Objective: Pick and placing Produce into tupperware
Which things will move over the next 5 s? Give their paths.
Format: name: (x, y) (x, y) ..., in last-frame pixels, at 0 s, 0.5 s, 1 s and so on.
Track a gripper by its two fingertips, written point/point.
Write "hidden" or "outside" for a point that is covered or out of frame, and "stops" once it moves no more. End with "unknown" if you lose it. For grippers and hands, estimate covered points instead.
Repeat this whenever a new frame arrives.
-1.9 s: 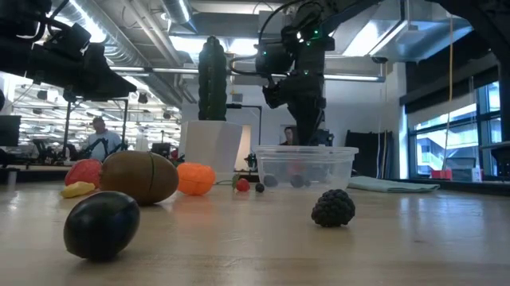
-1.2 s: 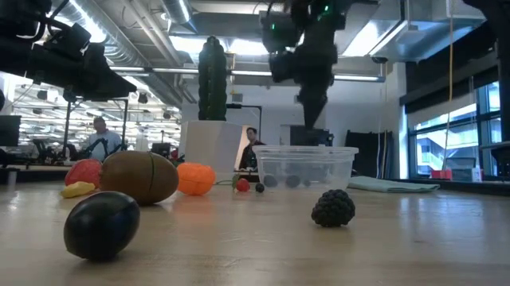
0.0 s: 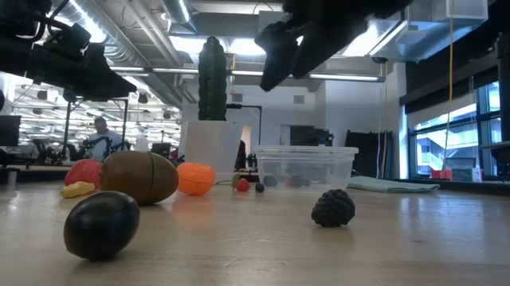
bumpy blackberry: (333, 209) (333, 209) (333, 209) (330, 188) (321, 137) (313, 86) (304, 91) (294, 134) (287, 167) (283, 179) (281, 181)
small red berry: (290, 182) (290, 182) (290, 182) hidden hidden (290, 182) (289, 182) (288, 182) (290, 182) (298, 182) (304, 183)
dark round grape: (296, 181) (296, 181) (296, 181) hidden hidden (296, 181) (296, 181) (296, 181) (297, 181) (292, 181) (284, 182)
robot's left gripper: (128, 95)/(135, 91) (128, 95)/(135, 91) (128, 95)/(135, 91) (128, 95)/(135, 91) (128, 95)/(135, 91) (128, 95)/(135, 91) (128, 95)/(135, 91) (128, 95)/(135, 91) (128, 95)/(135, 91) (128, 95)/(135, 91) (131, 85)/(140, 78)
robot's right gripper: (299, 77)/(269, 90) (341, 125)/(283, 131) (337, 170)/(284, 167) (343, 222)/(292, 210) (330, 241)/(307, 233) (279, 135)/(273, 141) (279, 50)/(282, 55) (291, 133)/(294, 135) (284, 165)/(287, 167) (281, 161)/(287, 163) (264, 84)/(270, 93)

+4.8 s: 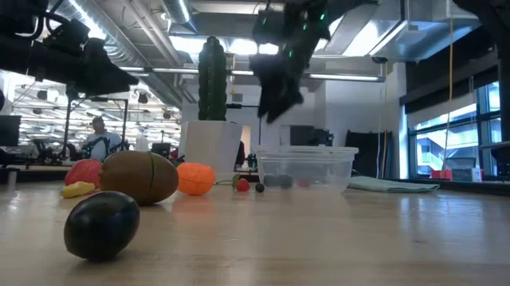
red berry with green stem: (241, 185) (241, 185) (241, 185) (241, 185) (241, 185) (241, 185) (241, 185) (244, 168) (271, 116) (291, 139) (294, 181)
robot's left gripper: (130, 89)/(137, 83) (136, 79)/(142, 68) (161, 90)/(162, 82) (209, 115)/(208, 108) (234, 162)/(234, 162) (228, 190)/(228, 193) (227, 192)/(226, 193) (224, 188)/(224, 188) (265, 92)/(265, 92) (275, 144)/(275, 144) (273, 146)/(273, 146)
robot's right gripper: (260, 118)/(268, 125) (277, 56)/(282, 68) (285, 37)/(289, 53) (305, 35)/(307, 50) (346, 29)/(344, 46) (359, 22)/(355, 39) stops

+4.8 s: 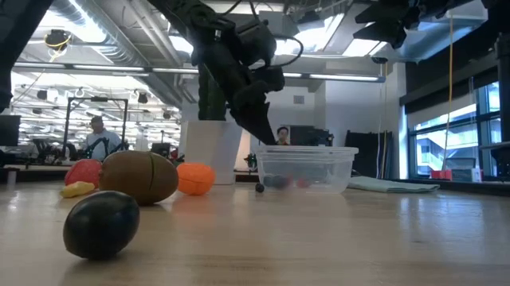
red berry with green stem: (290, 180) (303, 183) (308, 184) stops
orange toy tangerine: (194, 179) (194, 179) (194, 179) (194, 179) (194, 179) (194, 179) (194, 179) (194, 179) (192, 179) (188, 179) (183, 179)
robot's left gripper: (273, 147)/(274, 147) (260, 139)/(263, 137) (243, 106)/(254, 97) (234, 154)/(245, 150) (243, 166)/(253, 166) (250, 188)/(261, 189) (253, 192)/(264, 195) (258, 191)/(265, 193) (260, 192)/(264, 192) (261, 192)/(263, 192) (245, 191)/(245, 192)

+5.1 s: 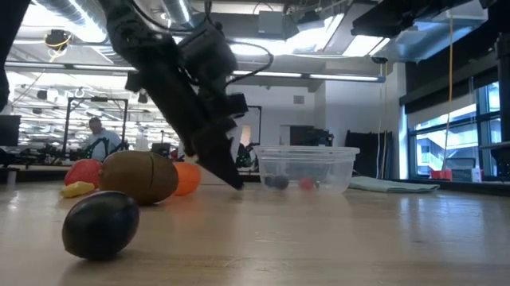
robot's left gripper: (239, 186)/(240, 187) (268, 114)/(269, 113) (290, 133)/(291, 133) (292, 156)/(293, 155) (293, 160)/(295, 160) (292, 160)/(297, 159) (264, 141)/(271, 139) (216, 96)/(225, 91) (180, 104)/(196, 103) (171, 131)/(192, 126) (181, 132)/(202, 125)
robot's right gripper: (353, 25)/(351, 33) (352, 25)/(350, 33) (350, 19)/(349, 27) (350, 17)/(349, 27) (350, 17)/(349, 27) (350, 18)/(349, 28) (350, 18)/(349, 28) (350, 19)/(349, 27) (349, 17)/(348, 26) stops

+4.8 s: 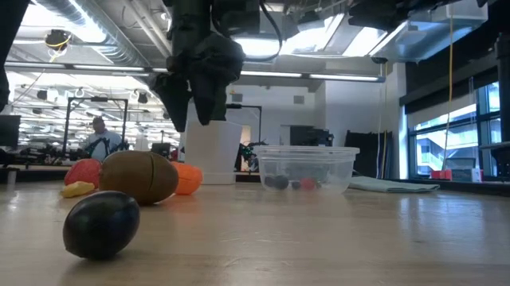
orange toy tangerine: (183, 179) (183, 179) (183, 179) (183, 179) (183, 179) (183, 179) (182, 179) (179, 179) (175, 179) (185, 164) (250, 123)
robot's left gripper: (181, 132)/(202, 126) (179, 132)/(200, 126) (173, 132)/(198, 126) (176, 132)/(206, 125) (165, 171)/(200, 164) (169, 181)/(204, 175) (168, 181)/(201, 176) (159, 196)/(191, 196) (161, 197)/(185, 198) (162, 194)/(186, 193) (249, 135)/(268, 120)
robot's right gripper: (348, 14)/(348, 22) (348, 14)/(348, 22) (348, 14)/(348, 22) (348, 14)/(348, 22) (345, 19)/(345, 26) (339, 28)/(338, 35) (338, 26)/(338, 33) stops

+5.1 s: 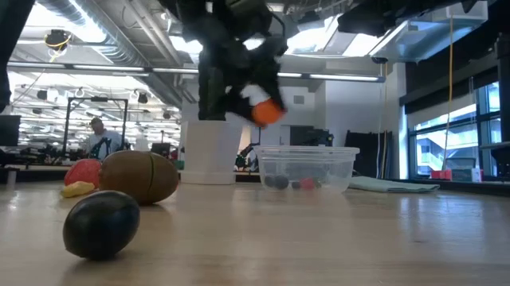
red berry with green stem: (309, 184) (309, 184) (309, 184) (309, 184) (322, 184) stops
orange toy tangerine: (268, 112) (291, 115) (296, 131) (300, 148) (303, 171) (303, 176) stops
robot's left gripper: (267, 128)/(285, 112) (290, 127)/(306, 116) (292, 153)/(309, 145) (295, 152)/(313, 142) (290, 146)/(310, 130) (179, 114)/(198, 106) (113, 122)/(127, 122) (88, 160)/(104, 161) (79, 165)/(95, 169) (95, 168)/(113, 171) (72, 176)/(91, 182)

